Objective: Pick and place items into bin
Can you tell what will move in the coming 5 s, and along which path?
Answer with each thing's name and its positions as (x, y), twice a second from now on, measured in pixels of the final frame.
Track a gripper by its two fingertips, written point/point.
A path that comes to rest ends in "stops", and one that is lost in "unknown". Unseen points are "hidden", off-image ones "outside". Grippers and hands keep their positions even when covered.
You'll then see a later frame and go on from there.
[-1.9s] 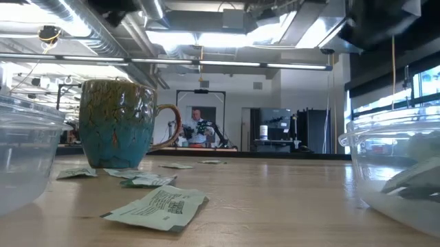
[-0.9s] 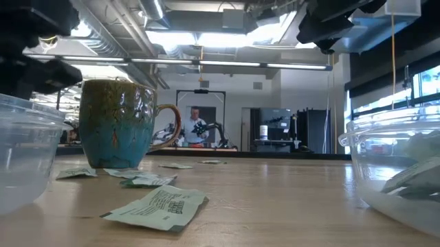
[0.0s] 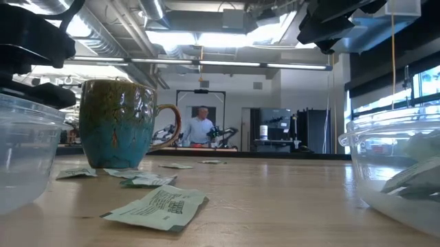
pale green tea packet: hidden hidden (36, 89) (133, 46) (210, 11) (210, 8) (208, 5) (277, 17) (395, 66) (420, 134) (425, 150)
robot's left gripper: outside outside (8, 99)/(7, 99) (162, 22)/(162, 23) (198, 23)/(198, 23) (203, 13)/(203, 13) (203, 12)/(204, 13) (192, 12)/(193, 13) (164, 36)/(158, 32) (124, 72)/(116, 67) (103, 107)/(96, 104)
robot's right gripper: (317, 18)/(302, 39) (317, 18)/(302, 39) (317, 17)/(299, 34) outside outside outside/(220, 5) (218, 3)/(218, 4) (261, 0)/(260, 1) outside outside outside

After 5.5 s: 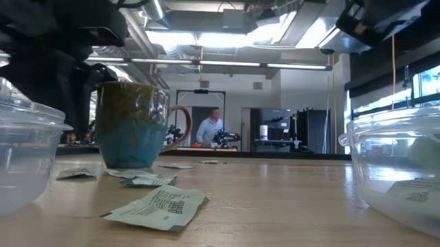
clear plastic container: (29, 154) (29, 154) (29, 154) (29, 154) (31, 146) (32, 139) (30, 147) (28, 154) stops
pale green tea packet: (77, 173) (77, 173) (77, 173) (77, 173) (74, 173) (71, 173) (64, 158) (72, 122) (128, 21) hidden hidden
robot's left gripper: (88, 128)/(80, 128) (80, 134)/(71, 135) (57, 131)/(47, 130) (68, 132)/(64, 130) (68, 147)/(66, 148) (72, 173)/(71, 176) (61, 178)/(61, 178) (60, 138)/(60, 138) (145, 28)/(145, 28) outside outside
robot's right gripper: outside/(371, 22) (368, 11)/(350, 34) (367, 13)/(349, 35) (369, 19)/(350, 40) (370, 21)/(351, 41) (369, 20)/(351, 41) (369, 21)/(351, 41) (370, 21)/(351, 41) outside outside outside

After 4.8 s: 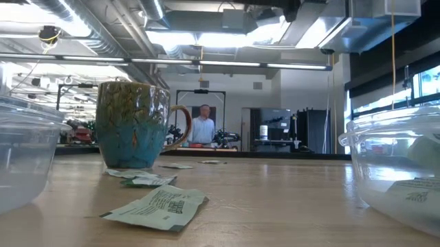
pale green tea packet: (425, 154) (425, 154) (425, 154) (425, 154) (425, 154) (424, 155) (424, 158) (423, 161) stops
pale green tea packet: hidden hidden hidden hidden hidden (345, 33) (379, 77) (413, 120) (433, 147) stops
robot's left gripper: outside outside outside outside outside outside outside outside (195, 7)/(188, 2) (184, 13)/(176, 8) (151, 36)/(142, 31)
robot's right gripper: outside outside outside outside outside (423, 24)/(423, 24) outside outside outside (433, 14)/(396, 47) (252, 26)/(236, 40)

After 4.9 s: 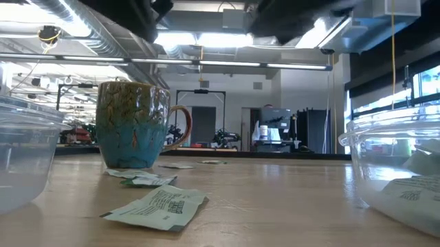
pale green tea packet: (430, 147) (430, 147) (433, 149) (433, 151) (431, 151) (430, 152) (430, 153) (430, 156) stops
pale green tea packet: (159, 208) (159, 208) (161, 205) (156, 196) (230, 167) (349, 81) (424, 127) (424, 144) stops
robot's left gripper: (155, 36)/(146, 31) (151, 4)/outside (148, 7)/(141, 1) (147, 8)/(140, 2) (144, 11)/(137, 6) (124, 6)/outside (120, 1)/outside (124, 2)/outside (120, 8)/(111, 1) outside outside
robot's right gripper: (274, 14)/(257, 30) (209, 110)/(191, 112) (196, 195)/(179, 187) (192, 201)/(189, 200) (219, 154)/(219, 154) (307, 19)/(307, 20) outside outside/(427, 127) (376, 48)/(350, 52) outside (233, 49)/(231, 51)

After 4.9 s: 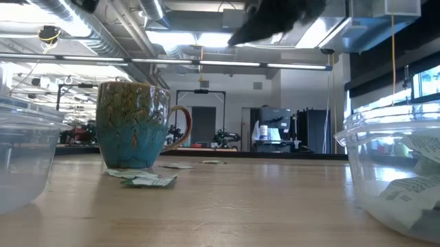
robot's left gripper: outside outside outside (149, 8)/(140, 5) (170, 89)/(164, 89) (170, 116)/(154, 118) (169, 121)/(153, 122) (168, 158)/(151, 161) (154, 176)/(143, 178) (149, 179)/(137, 181) (140, 185)/(139, 185)
robot's right gripper: (233, 38)/(230, 40) (246, 57)/(241, 61) (234, 43)/(230, 47) (250, 67)/(247, 73) (252, 69)/(248, 75) (252, 70)/(249, 76) stops

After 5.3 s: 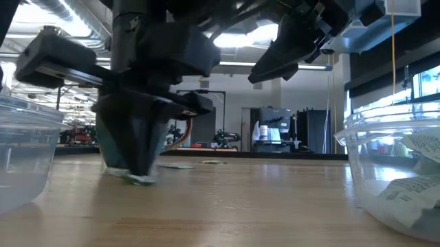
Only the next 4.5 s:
pale green tea packet: (128, 172) (131, 172) (133, 172) (133, 172) (133, 172) (133, 172) (133, 172) (136, 172) (140, 171) (145, 170)
robot's left gripper: (143, 176)/(143, 176) (139, 83)/(139, 83) outside outside outside (24, 15)/outside outside outside stops
robot's right gripper: (254, 72)/(251, 78) (260, 79)/(257, 85) (269, 78)/(264, 84) (268, 76)/(264, 83) (268, 76)/(264, 83) (247, 45)/(243, 55) (205, 56)/(203, 63) (153, 131)/(154, 131) (149, 172)/(152, 167) (166, 181)/(166, 180)

